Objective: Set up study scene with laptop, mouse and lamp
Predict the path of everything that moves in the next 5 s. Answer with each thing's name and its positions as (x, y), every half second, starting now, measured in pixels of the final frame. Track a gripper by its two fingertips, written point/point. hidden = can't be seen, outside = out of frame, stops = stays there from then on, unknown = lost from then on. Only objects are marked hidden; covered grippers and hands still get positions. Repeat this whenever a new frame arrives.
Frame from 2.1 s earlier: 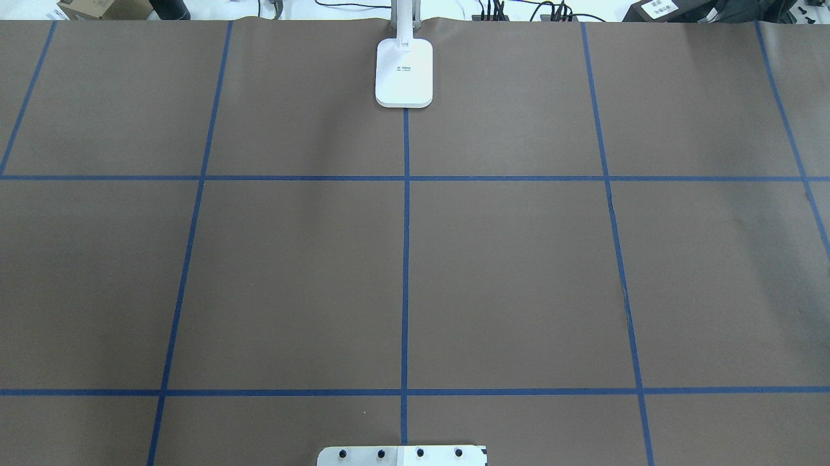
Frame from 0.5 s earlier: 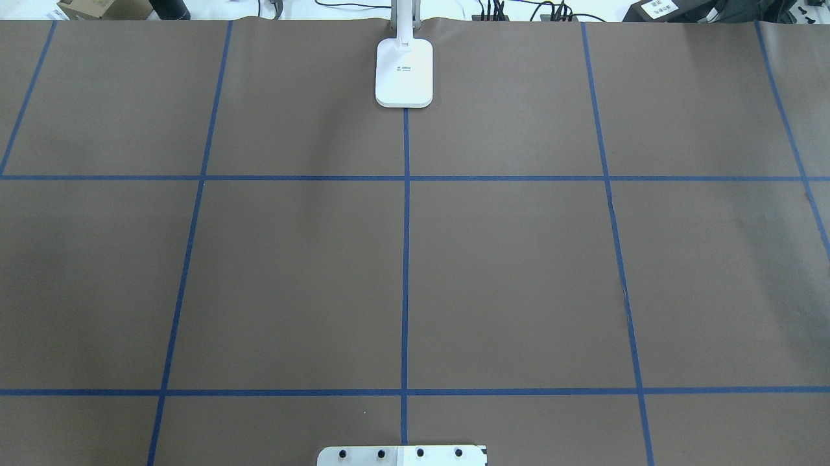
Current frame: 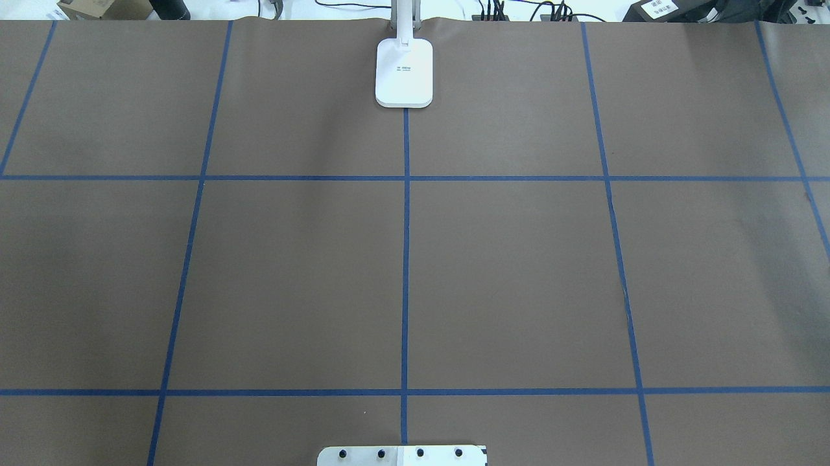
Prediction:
open grey laptop: hidden hidden hidden hidden (13, 251) (130, 219) (228, 204) (288, 182) (329, 165) (355, 161) (364, 162)
robot's left gripper: outside outside outside outside outside (67, 133)/(69, 130) (202, 128)/(203, 125) (267, 111)/(267, 108) (316, 95)/(316, 91) (349, 95)/(349, 92) (360, 95)/(360, 91)

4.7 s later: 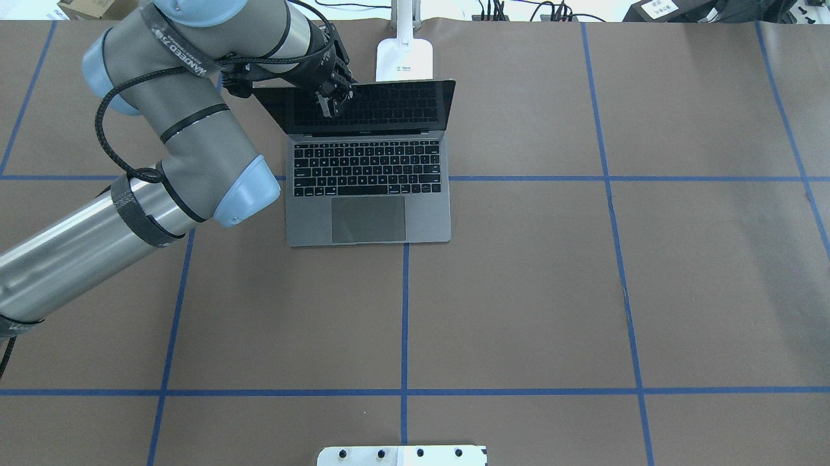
robot's left gripper: (356, 93)/(356, 90) (359, 97)/(359, 92) (353, 115)/(352, 73) (305, 146)/(312, 87) (228, 179)/(255, 124) (147, 189)/(188, 142) (38, 185)/(96, 157) outside outside outside outside

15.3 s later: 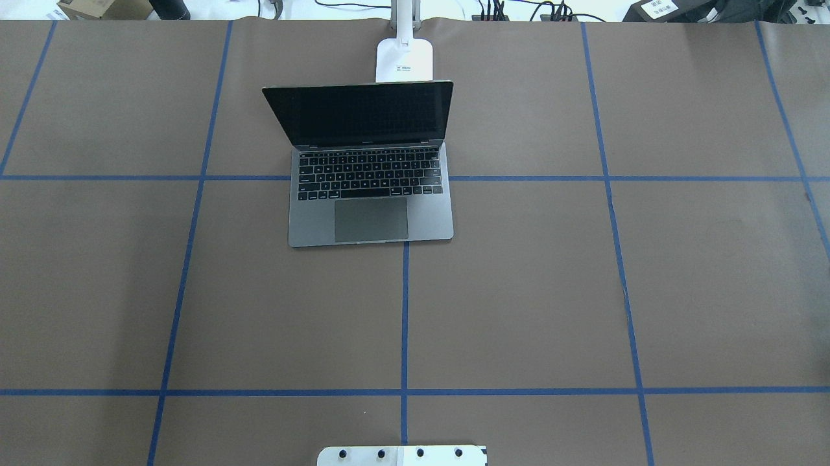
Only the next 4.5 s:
black mouse pad: hidden (826, 241) (748, 185) (640, 193) (566, 233) (550, 238) (555, 235) (564, 229) stops
robot's right gripper: outside outside (808, 163)/(809, 163) (679, 177)/(679, 177) (602, 219)/(602, 220) (573, 211)/(573, 211) (568, 197)/(568, 197) (580, 185)/(580, 185) (585, 182)/(585, 183) (571, 173)/(586, 192)

